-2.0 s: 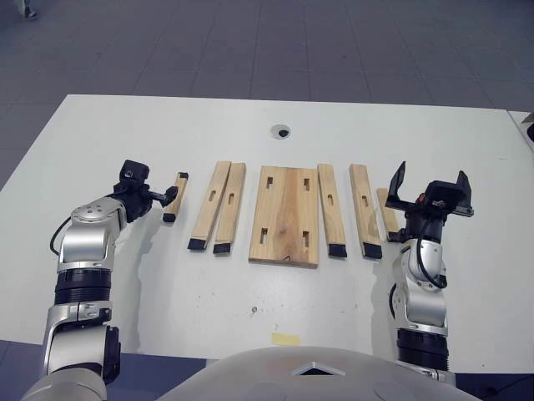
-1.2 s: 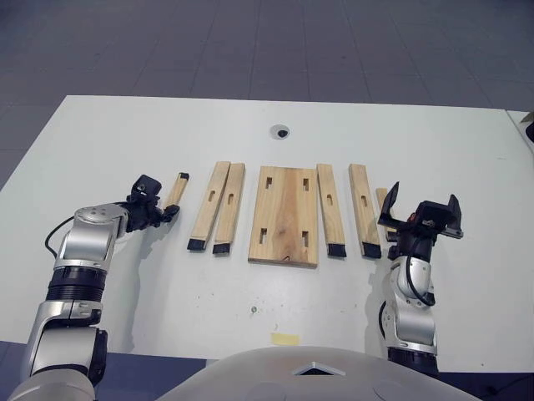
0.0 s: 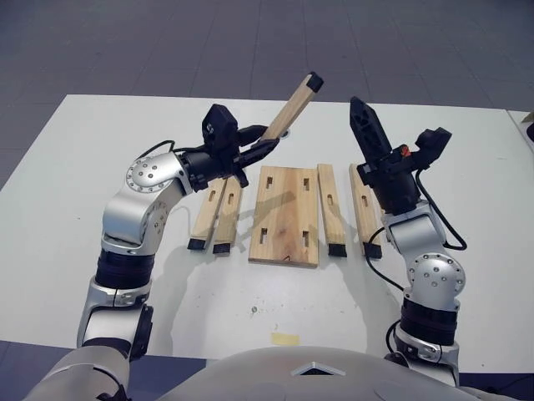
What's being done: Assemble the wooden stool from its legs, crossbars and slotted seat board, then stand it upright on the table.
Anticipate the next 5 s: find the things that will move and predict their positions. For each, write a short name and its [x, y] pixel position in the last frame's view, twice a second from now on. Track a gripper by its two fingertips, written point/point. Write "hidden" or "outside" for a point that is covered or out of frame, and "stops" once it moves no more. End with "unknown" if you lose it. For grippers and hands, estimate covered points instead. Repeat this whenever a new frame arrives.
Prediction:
short wooden crossbar: [290, 113] [297, 143] [299, 150] [323, 151] [359, 160] [356, 180] [349, 180] stops
left gripper: [267, 127]/[279, 140] [276, 152]/[287, 165] [279, 157]/[289, 172] [270, 151]/[281, 167] [248, 133]/[270, 152] [234, 127]/[267, 151] [234, 133]/[268, 160] [233, 135]/[265, 165] [234, 136]/[267, 168] [237, 137]/[274, 167] [242, 138]/[280, 167]
right gripper: [353, 97]/[367, 109] [307, 104]/[324, 109] [303, 117]/[321, 124] [335, 126]/[348, 132] [374, 139]/[386, 143] [367, 161]/[381, 161] [355, 160]/[367, 159] [352, 158]/[363, 154] [358, 138]/[375, 137] [360, 81]/[392, 83] [352, 63]/[394, 61]

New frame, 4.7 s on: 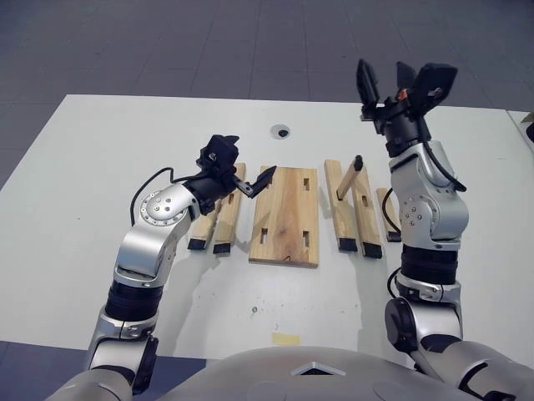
short wooden crossbar: [350, 178] [347, 178] [346, 178] [349, 180] [349, 181] [349, 181] [350, 180] [351, 180] [347, 180] [339, 177] [323, 164]
slotted wooden leg: [340, 206] [340, 206] [341, 206] [341, 207] [341, 207] [340, 207] [340, 207] [340, 207] [340, 207] [334, 204] [317, 186]
left gripper: [239, 137]/[276, 166] [245, 138]/[282, 167] [249, 139]/[286, 166] [246, 134]/[285, 159] [227, 112]/[273, 132] [208, 129]/[253, 151] [216, 143]/[259, 164] [226, 152]/[268, 172] [230, 161]/[272, 182] [232, 168]/[274, 187] [234, 146]/[272, 162]
right gripper: [361, 58]/[399, 62] [345, 65]/[390, 60] [330, 81]/[378, 69] [321, 109]/[361, 102] [333, 100]/[375, 96] [328, 190]/[364, 182] [325, 217]/[357, 204] [325, 233]/[355, 214] [328, 242]/[354, 224] [335, 237]/[354, 225] [331, 223]/[348, 211]

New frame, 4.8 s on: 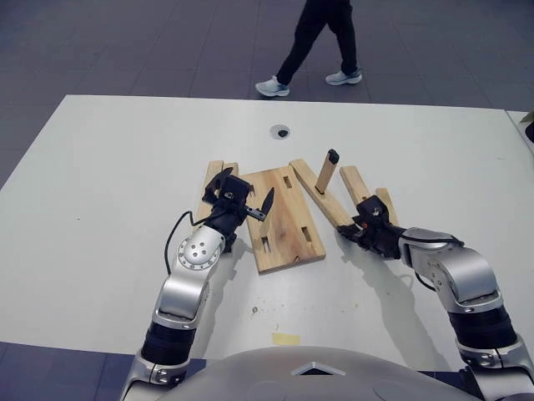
short wooden crossbar: [327, 172] [317, 151] [306, 131] [295, 110] [319, 106] [342, 102] [271, 36] [239, 109] [213, 165] [217, 179] [226, 188]
slotted wooden leg: [226, 208] [226, 208] [226, 208] [226, 208] [226, 208] [226, 208] [224, 208] [217, 206] stops
slotted wooden seat board: [279, 218] [279, 218] [279, 218] [279, 218] [279, 218] [279, 218] [274, 219] [257, 221] stops
slotted wooden leg: [325, 198] [306, 168] [288, 137] [270, 107] [285, 102] [300, 96] [233, 53] [203, 109] [180, 159] [185, 175] [192, 182]
left gripper: [233, 168]/[274, 187] [235, 113]/[269, 125] [237, 57]/[264, 62] [239, 2]/[259, 0] [249, 7]/[270, 6] [260, 12]/[281, 12] [180, 8]/[200, 7] [156, 52]/[172, 50] [139, 112]/[154, 111] [146, 129]/[162, 127] [158, 137]/[176, 134]
right gripper: [337, 229]/[353, 217] [322, 213]/[340, 201] [308, 197]/[327, 184] [293, 181]/[315, 167] [295, 178]/[324, 168] [296, 175]/[334, 170] [303, 198]/[339, 180] [287, 240]/[321, 218] [298, 241]/[334, 222] [304, 241]/[342, 223] [307, 240]/[346, 223]

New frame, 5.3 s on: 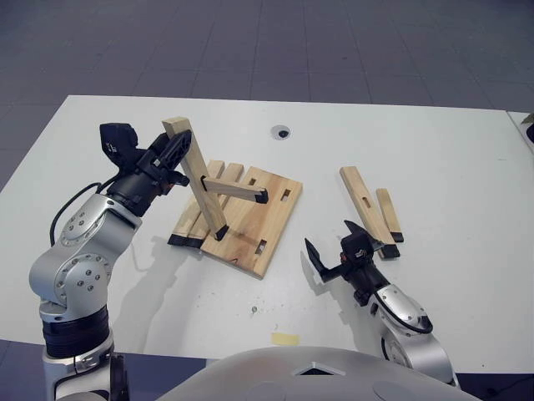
short wooden crossbar: [235, 190] [239, 189] [233, 203] [228, 219] [240, 227] [252, 216] [239, 215] stops
slotted wooden seat board: [254, 221] [254, 221] [250, 223] [248, 225] [262, 226] [279, 224] stops
slotted wooden leg: [199, 179] [202, 177] [194, 188] [188, 200] [200, 205] [222, 189] [217, 182] stops
left gripper: [169, 133]/[190, 130] [176, 130]/[197, 128] [165, 148]/[186, 146] [154, 171]/[176, 169] [169, 182]/[191, 183] [193, 157]/[217, 159] [184, 69]/[217, 67] [165, 170]/[206, 187] [163, 186]/[198, 206] [170, 195]/[195, 210] [173, 196]/[193, 210]
right gripper: [305, 238]/[345, 221] [303, 236]/[342, 218] [304, 237]/[343, 218] [305, 239]/[344, 219] [303, 239]/[343, 220] [301, 232]/[340, 214] [301, 231]/[340, 214] [300, 227]/[338, 210] [298, 227]/[335, 210] [300, 226]/[340, 211] [300, 218]/[340, 204]

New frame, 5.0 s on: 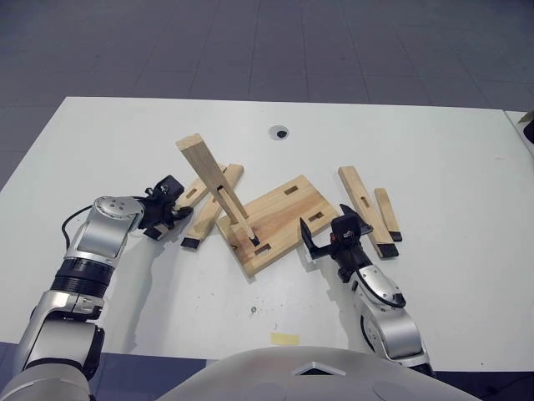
short wooden crossbar: [239, 216] [239, 216] [239, 216] [239, 216] [239, 216] [239, 216] [256, 236] [274, 256] [277, 259] [281, 260] [294, 239]
slotted wooden leg: [185, 200] [219, 132] [252, 63] [292, 43] [346, 55] [401, 66] [418, 93] [421, 111] [424, 115] [416, 118] [407, 121]
slotted wooden seat board: [278, 224] [278, 224] [278, 224] [278, 224] [278, 224] [278, 224] [283, 233] [287, 240] [288, 241] [290, 244] [296, 228]
slotted wooden leg: [214, 181] [214, 181] [214, 181] [214, 181] [214, 181] [214, 181] [220, 205] [225, 230] [227, 235] [231, 235] [245, 219]
left gripper: [173, 196]/[193, 210] [206, 121]/[224, 149] [240, 46]/[255, 88] [239, 22]/[258, 72] [204, 30]/[232, 83] [169, 38]/[206, 93] [193, 84]/[223, 140] [203, 89]/[210, 151] [223, 176]/[212, 241] [239, 205]/[229, 252] [258, 194]/[257, 224]
right gripper: [300, 218]/[340, 204] [297, 127]/[330, 123] [293, 36]/[320, 42] [325, 4]/[343, 15] [391, 12]/[402, 25] [458, 20]/[460, 36] [475, 47]/[476, 61] [475, 69]/[478, 81] [478, 74]/[482, 86] [468, 76]/[472, 89] [453, 79]/[458, 91]

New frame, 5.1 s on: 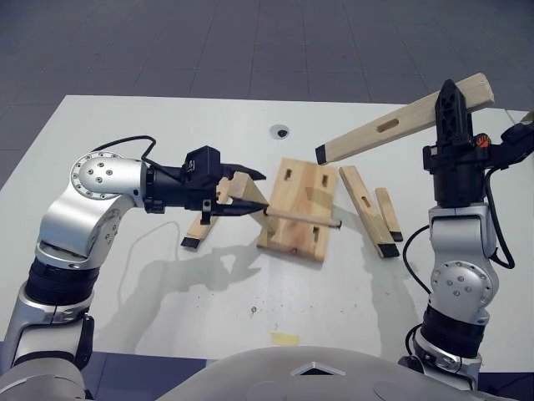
short wooden crossbar: [303, 217] [322, 195] [327, 201] [342, 208] [345, 209] [345, 209] [346, 206] [339, 182] [334, 174] [332, 175] [330, 174]
slotted wooden leg: [406, 122] [378, 146] [392, 154] [404, 147] [402, 148] [397, 153] [394, 153] [380, 152] [370, 154] [365, 156] [360, 156]
slotted wooden seat board: [299, 209] [305, 189] [308, 197] [311, 205] [312, 206] [312, 206] [312, 206] [300, 191] [296, 185] stops
slotted wooden leg: [255, 203] [277, 190] [280, 195] [297, 211] [302, 214] [302, 214] [302, 212] [297, 195] [295, 189] stops
left gripper: [266, 177]/[269, 206] [289, 162]/[298, 188] [284, 162]/[300, 207] [302, 183]/[315, 246] [308, 187]/[320, 241] [309, 185]/[322, 224] [311, 185]/[322, 212] [303, 166]/[318, 190] [300, 159]/[315, 183] stops
right gripper: [449, 79]/[455, 91] [391, 111]/[415, 120] [402, 120]/[429, 129] [417, 110]/[444, 120] [411, 113]/[439, 121] [402, 119]/[430, 126] [397, 119]/[426, 125] [383, 120]/[411, 126] [373, 124]/[400, 130] [368, 125]/[394, 132] [368, 122]/[394, 129]

